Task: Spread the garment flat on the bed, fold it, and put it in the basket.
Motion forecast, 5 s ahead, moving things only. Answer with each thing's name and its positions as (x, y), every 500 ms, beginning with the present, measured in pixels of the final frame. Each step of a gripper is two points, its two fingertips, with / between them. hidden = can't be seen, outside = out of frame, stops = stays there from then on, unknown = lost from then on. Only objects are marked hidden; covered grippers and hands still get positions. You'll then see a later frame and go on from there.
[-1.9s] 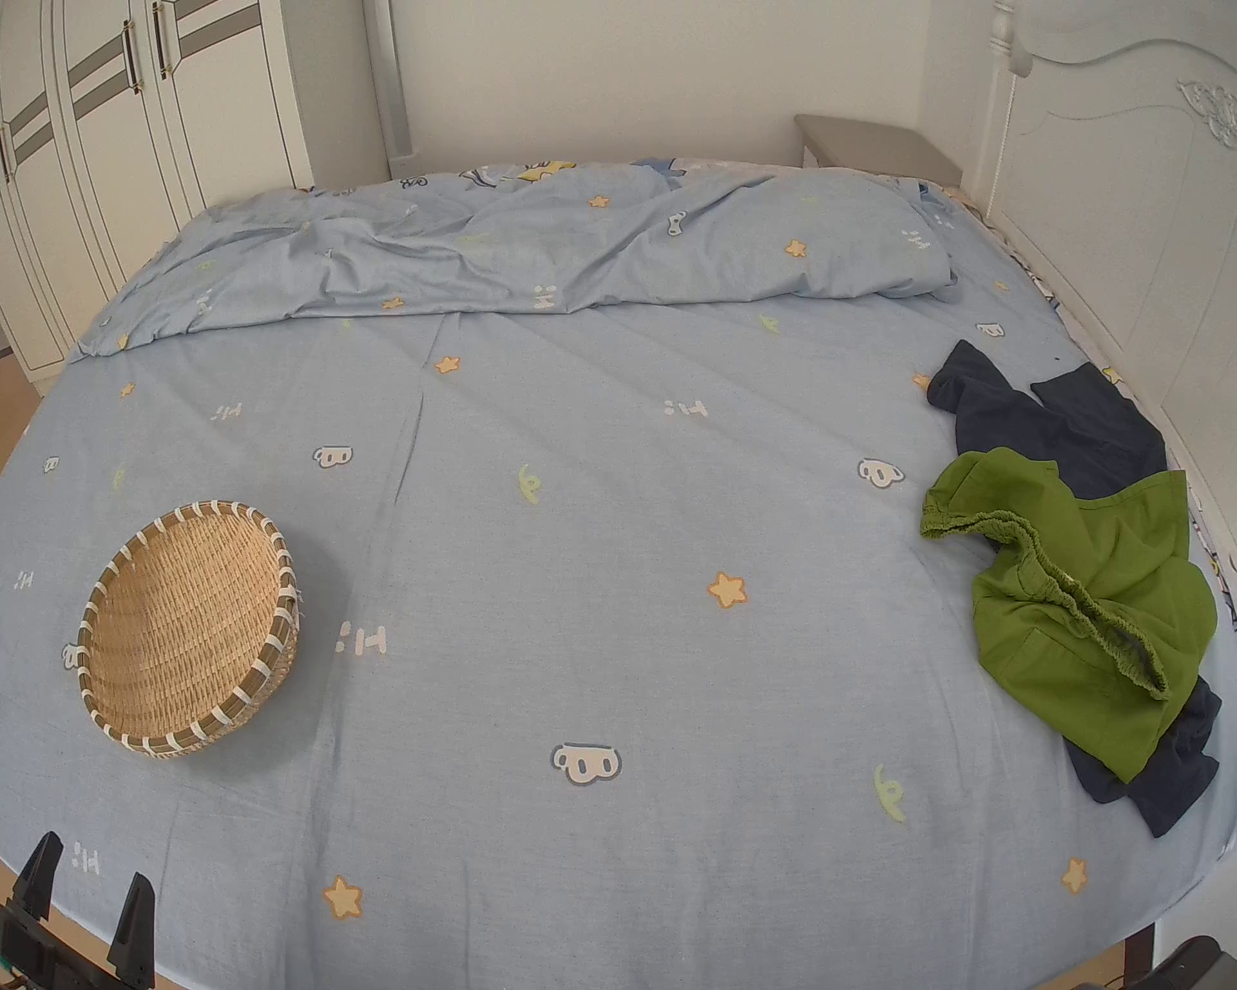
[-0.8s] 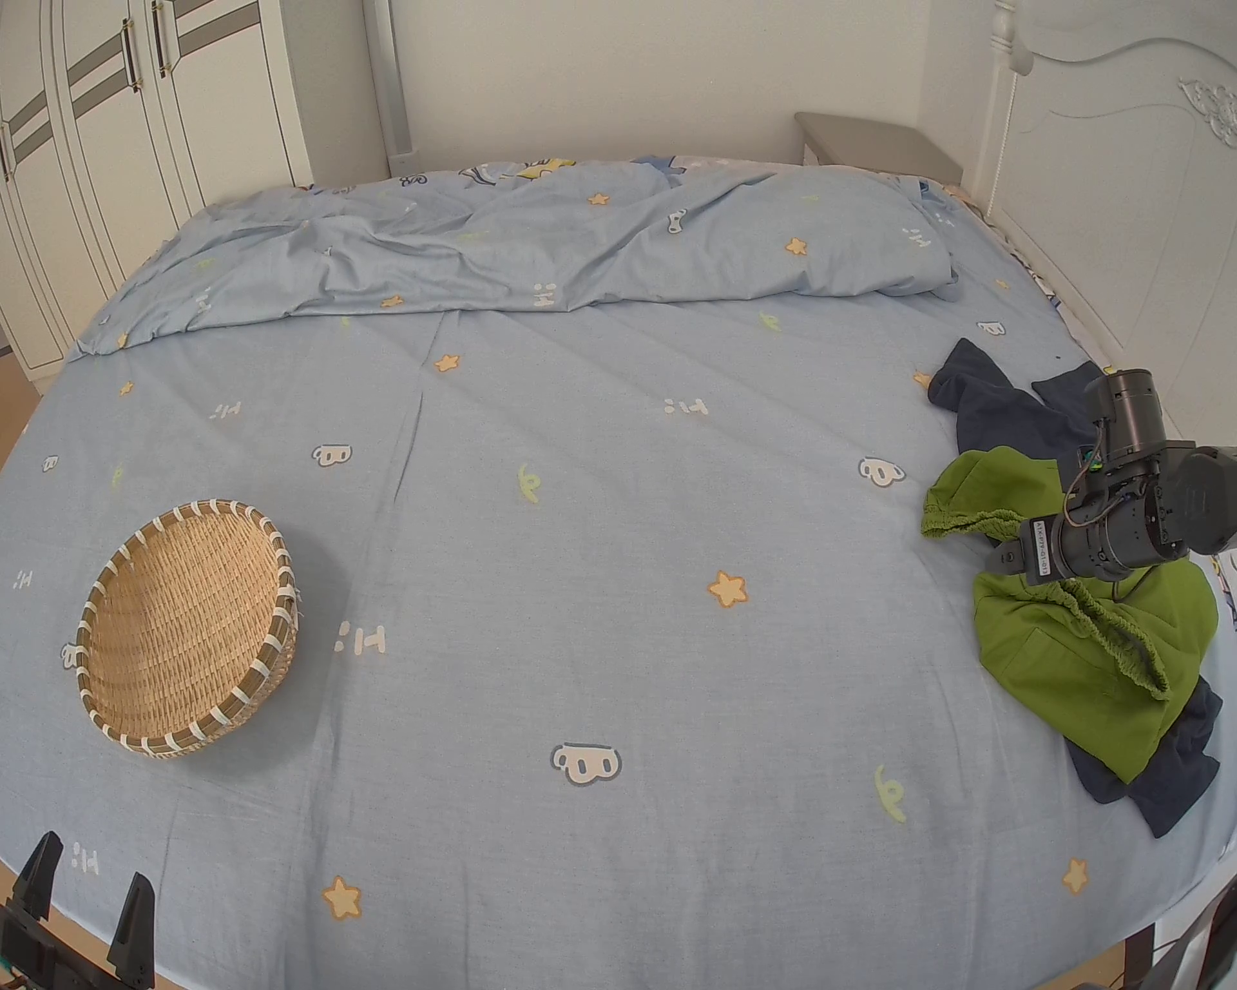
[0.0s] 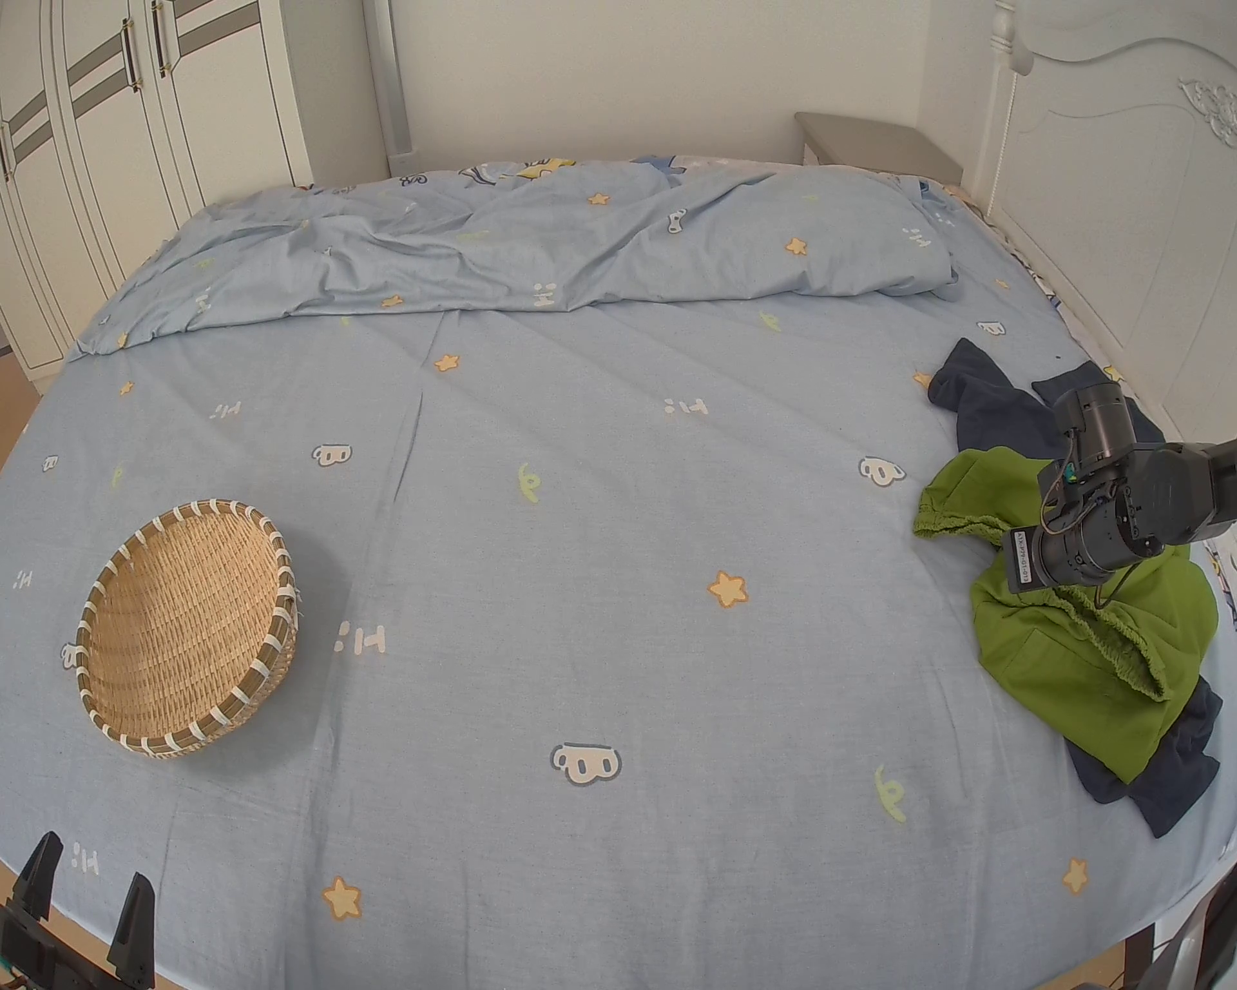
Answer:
green drawstring shorts: (1077, 599) (1075, 586) (934, 623) (830, 658) (727, 694) stops
robot's left gripper: (52, 829)/(136, 872) (52, 829)/(136, 872) (52, 829)/(136, 872) (52, 829)/(136, 872) (52, 829)/(136, 872) (52, 829)/(136, 872) (51, 827)/(136, 872) (39, 766)/(71, 842) (288, 799)/(313, 823) (420, 827)/(458, 844) (479, 860)/(515, 857)
robot's right gripper: (1006, 574)/(1015, 572) (969, 507)/(978, 512) (793, 421)/(806, 430) (539, 469)/(555, 478) (445, 522)/(559, 561) (540, 554)/(661, 593) (783, 621)/(875, 660) (905, 714)/(965, 743) (914, 739)/(967, 757) stops

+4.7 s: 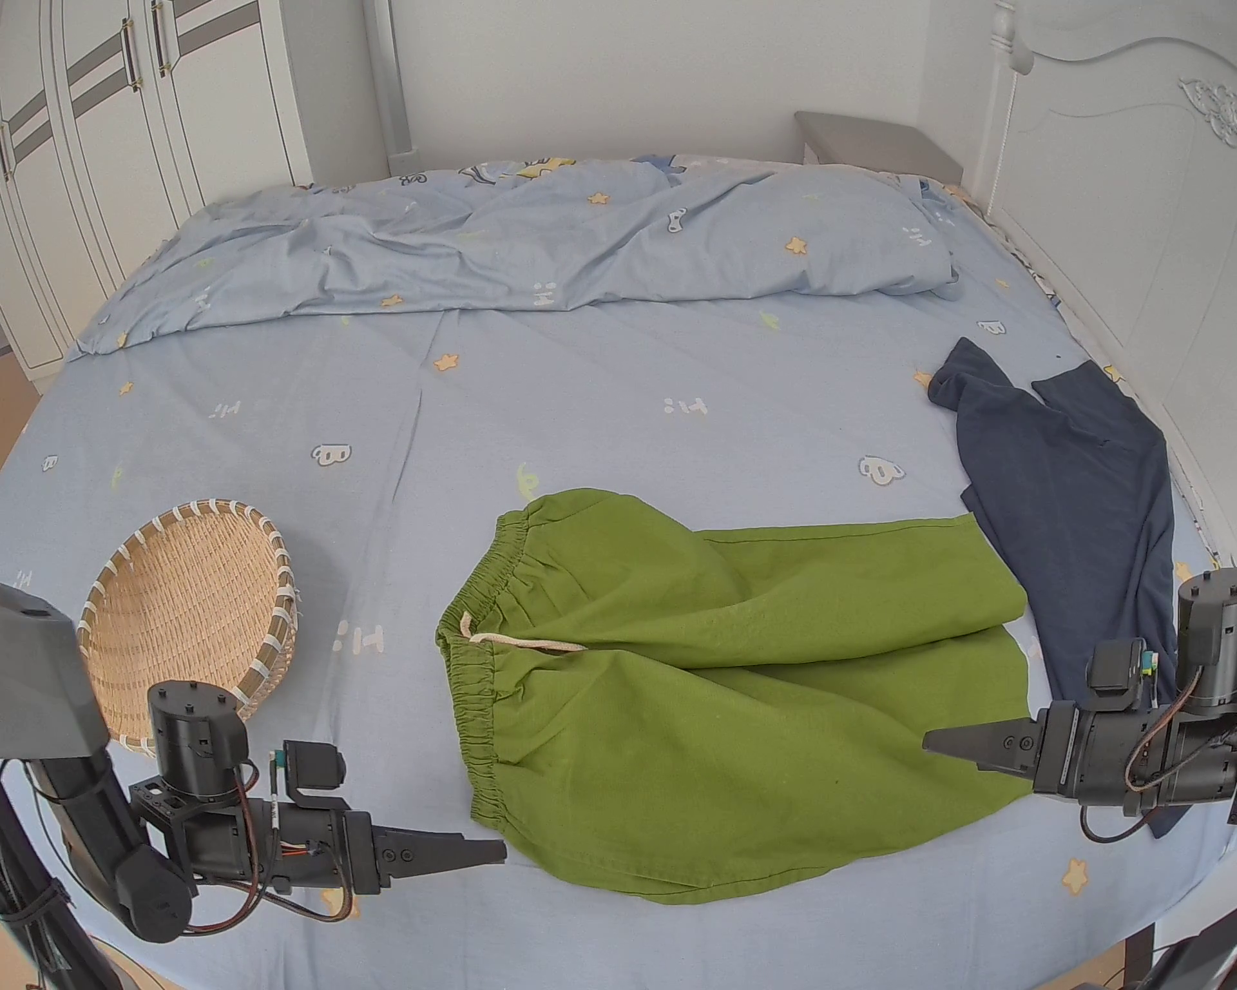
green drawstring shorts: (727, 694) (727, 694) (727, 694) (727, 694) (726, 695) (718, 698) (704, 705) (689, 712) stops
robot's left gripper: (456, 832)/(492, 843) (483, 872)/(520, 866) (496, 831)/(531, 817) (472, 812)/(504, 793) (485, 805)/(487, 804) (442, 824)/(444, 822) (373, 869)/(376, 867) (356, 872)/(359, 871) stops
robot's right gripper: (920, 744)/(973, 759) (922, 739)/(975, 756) (924, 733)/(976, 749) (927, 730)/(978, 748) (926, 733)/(977, 750) (934, 751)/(985, 766) (966, 804)/(1017, 816) (966, 835)/(1011, 856) (951, 813)/(990, 838) (948, 827)/(987, 854) (945, 817)/(982, 845)

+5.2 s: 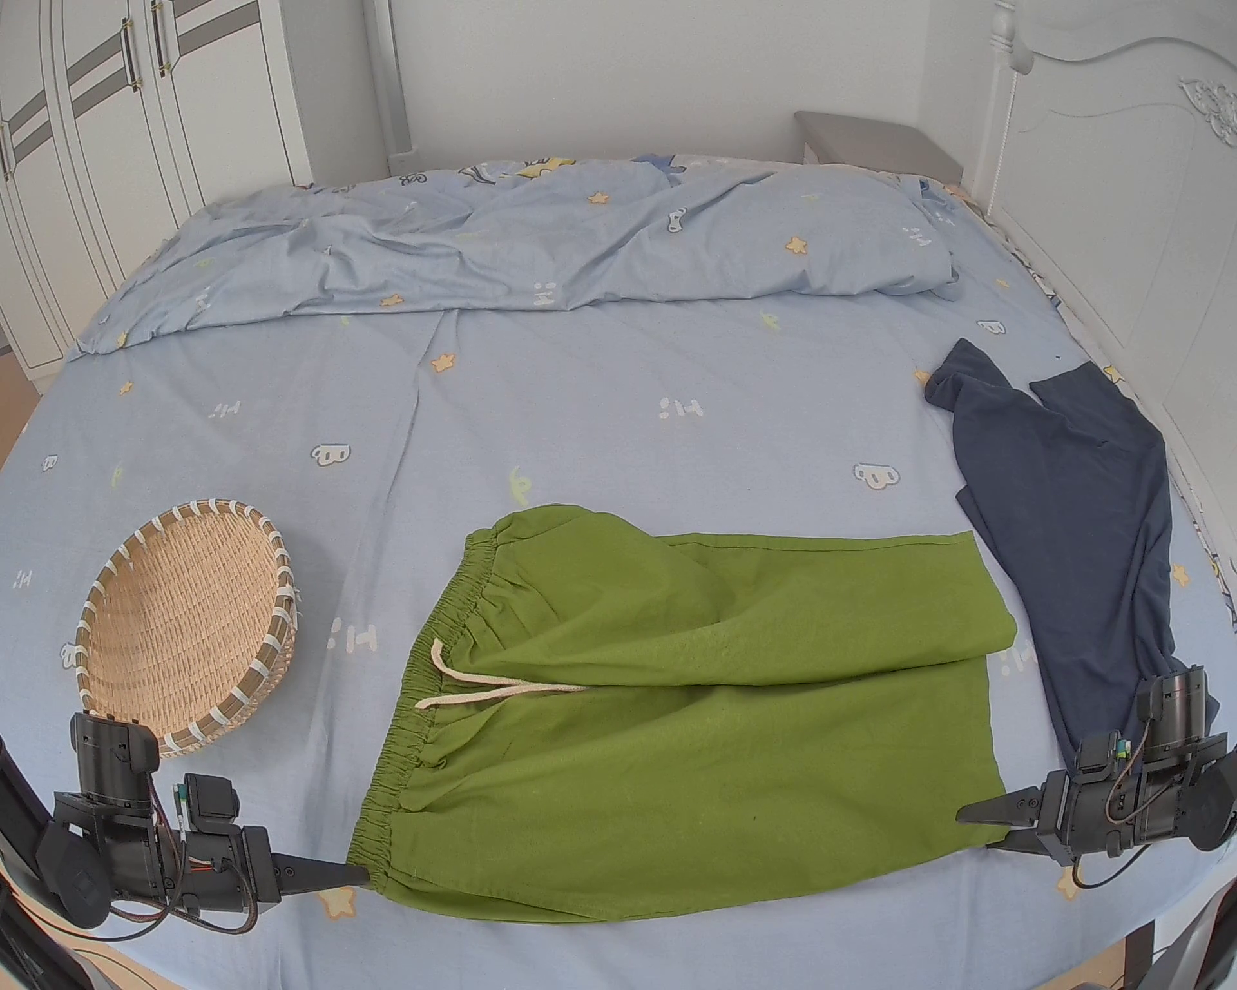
green drawstring shorts: (686, 713) (684, 713) (679, 745) (675, 770) (674, 783) (677, 793) stops
robot's left gripper: (355, 869)/(358, 867) (348, 866)/(351, 864) (327, 892)/(330, 890) (320, 933)/(323, 933) (315, 940)/(319, 940) (323, 958)/(327, 958) (298, 952)/(345, 956) (255, 818)/(296, 806) (320, 577)/(365, 525) (396, 536)/(448, 483) (412, 584)/(464, 535)
robot's right gripper: (952, 818)/(981, 842) (974, 828)/(976, 831) (971, 876)/(974, 877) (979, 902)/(983, 902) (988, 907)/(992, 907) (989, 917)/(994, 917) (970, 902)/(1020, 904) (1024, 767)/(1068, 772) (1051, 481)/(1093, 505) (989, 475)/(1036, 498) (977, 484)/(1024, 506)

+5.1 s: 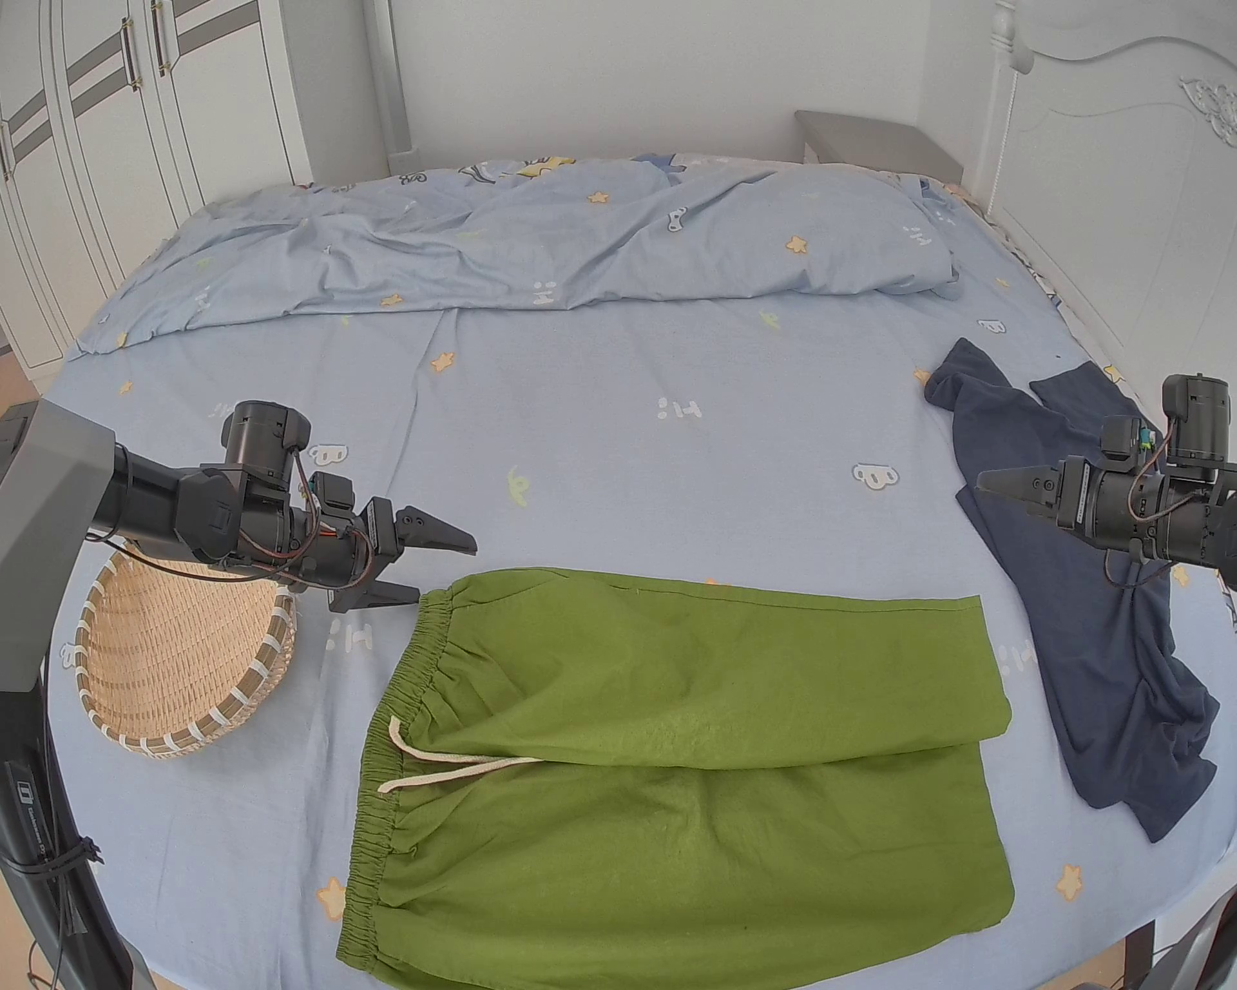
green drawstring shorts: (677, 793) (677, 793) (677, 791) (673, 785) (673, 785) (673, 785) (676, 772) (679, 759) (679, 739) (682, 705) (678, 690)
robot's left gripper: (415, 589)/(467, 541) (429, 602)/(475, 561) (442, 587)/(449, 582) (434, 572)/(441, 566) (436, 570)/(442, 565) (436, 570)/(443, 565) (430, 566)/(437, 560) (426, 562)/(433, 556) (403, 546)/(409, 540) (372, 498)/(377, 492) (369, 484)/(374, 479)
robot's right gripper: (975, 485)/(1023, 507) (964, 492)/(1012, 513) (960, 504)/(1008, 525) (942, 561)/(991, 580) (918, 590)/(968, 606) (944, 596)/(947, 597) (952, 570)/(956, 571) (969, 525)/(973, 526) (990, 499)/(993, 500) (960, 401)/(964, 403) (907, 373)/(911, 374)

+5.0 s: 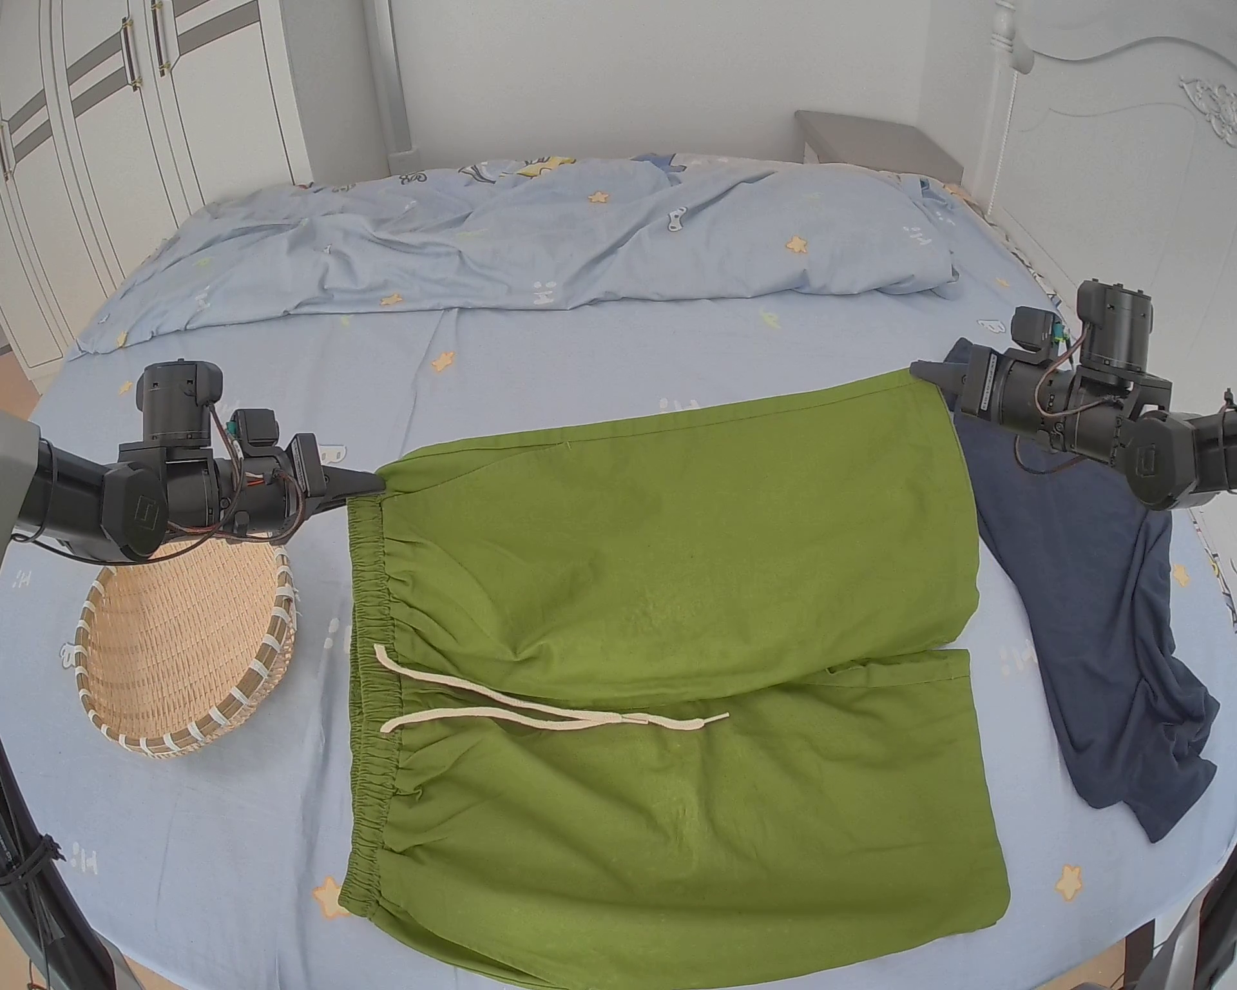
robot's left gripper: (369, 484)/(374, 479) (359, 469)/(364, 464) (364, 477)/(370, 471) (352, 493)/(396, 454) (337, 516)/(378, 462) (319, 771)/(356, 721) (320, 876)/(360, 850) (329, 894)/(373, 877) (357, 870)/(380, 863) (364, 882)/(369, 880) (344, 866)/(348, 864)
robot's right gripper: (907, 373)/(911, 374) (876, 381)/(880, 382) (864, 396)/(868, 398) (835, 408)/(888, 422) (889, 441)/(946, 470) (955, 585)/(1011, 611) (982, 764)/(1034, 770) (1012, 806)/(1048, 804) (1010, 822)/(1046, 818) (989, 854)/(1027, 851) (933, 907)/(979, 901)

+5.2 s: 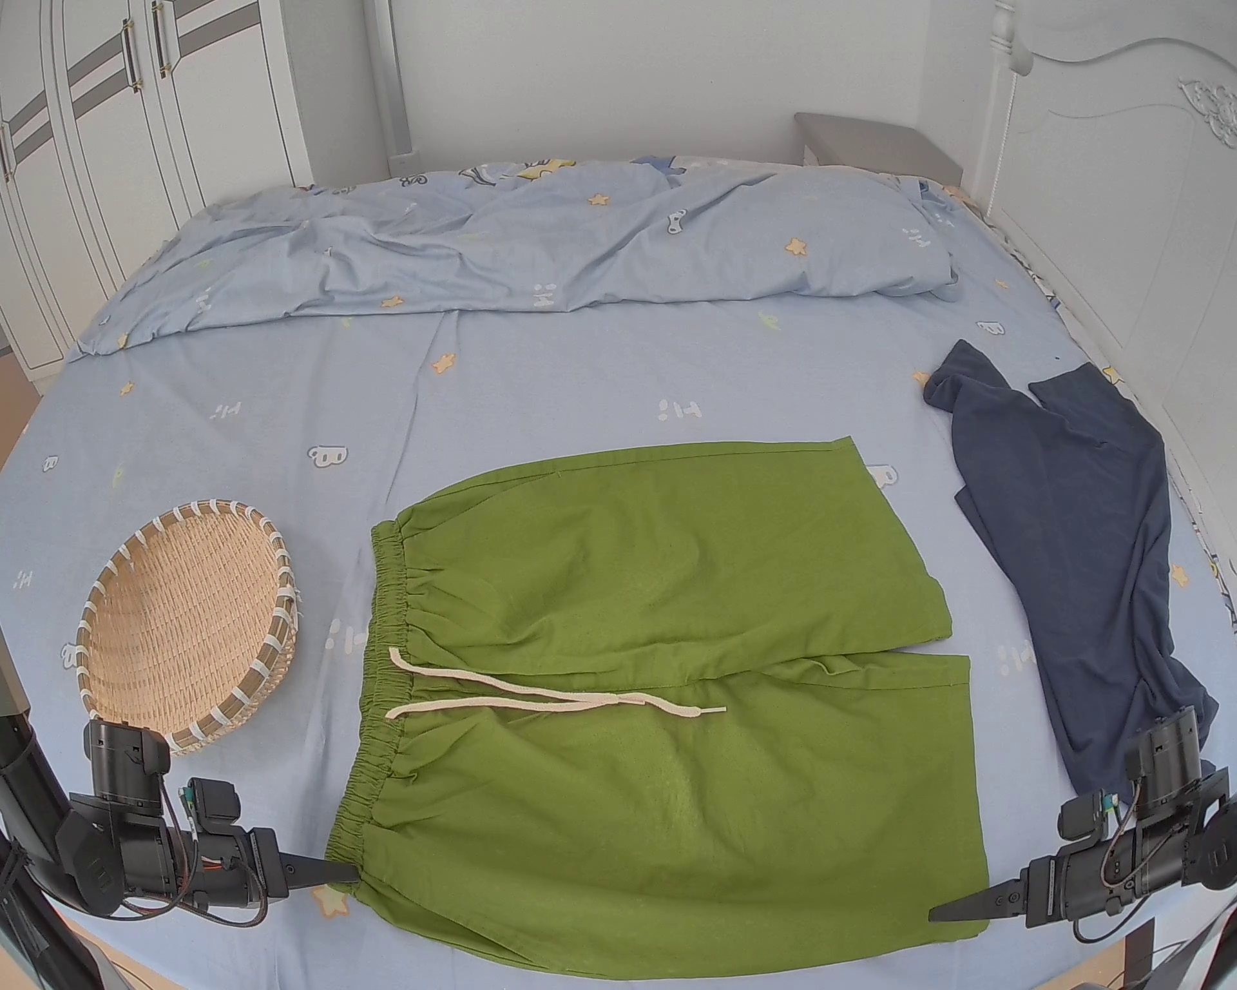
green drawstring shorts: (669, 710) (669, 710) (669, 710) (669, 713) (669, 727) (665, 710) (669, 615) (665, 574) stops
robot's left gripper: (343, 866)/(347, 864) (345, 867)/(350, 866) (346, 868)/(350, 866) (344, 875)/(348, 873) (338, 900)/(343, 898) (326, 859)/(331, 855) (306, 663)/(310, 656) (327, 550)/(331, 541) (337, 535)/(341, 527) (346, 528)/(350, 521) (355, 529)/(359, 522)
robot's right gripper: (925, 917)/(972, 912) (917, 938)/(966, 929) (927, 934)/(950, 931) (940, 940)/(944, 939) (953, 956)/(958, 955) (977, 846)/(981, 847) (995, 595)/(998, 598) (946, 447)/(950, 451) (911, 423)/(915, 426) (890, 423)/(894, 426) (873, 446)/(878, 448)

